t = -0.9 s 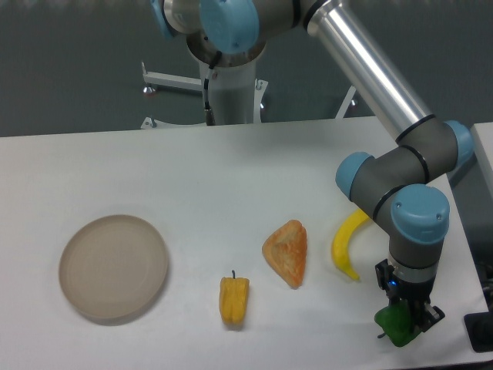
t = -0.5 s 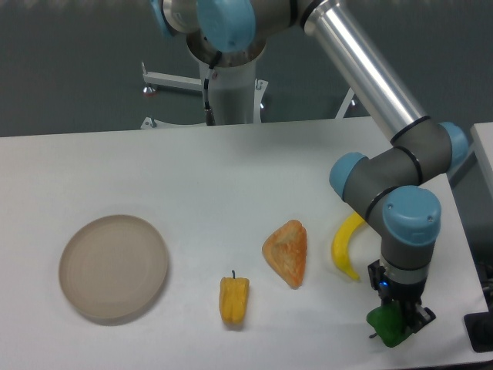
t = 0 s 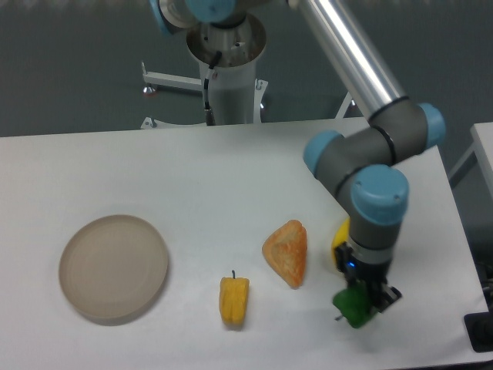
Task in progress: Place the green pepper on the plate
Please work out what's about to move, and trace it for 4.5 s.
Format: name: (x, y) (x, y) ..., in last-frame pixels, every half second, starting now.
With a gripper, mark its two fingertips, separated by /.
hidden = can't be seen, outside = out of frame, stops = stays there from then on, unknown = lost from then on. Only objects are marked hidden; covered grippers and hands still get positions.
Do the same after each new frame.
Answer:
green pepper: (355, 304) (259, 265) (166, 236) (119, 253) (108, 267) stops
gripper: (369, 307)/(356, 294) (281, 260)/(267, 249) (180, 229)/(165, 221) (127, 249)/(110, 244) (119, 264)/(102, 259) (119, 267)/(102, 261) (121, 268)/(100, 260) (129, 269)/(90, 254) (178, 264)/(135, 251) (267, 261)/(225, 245)

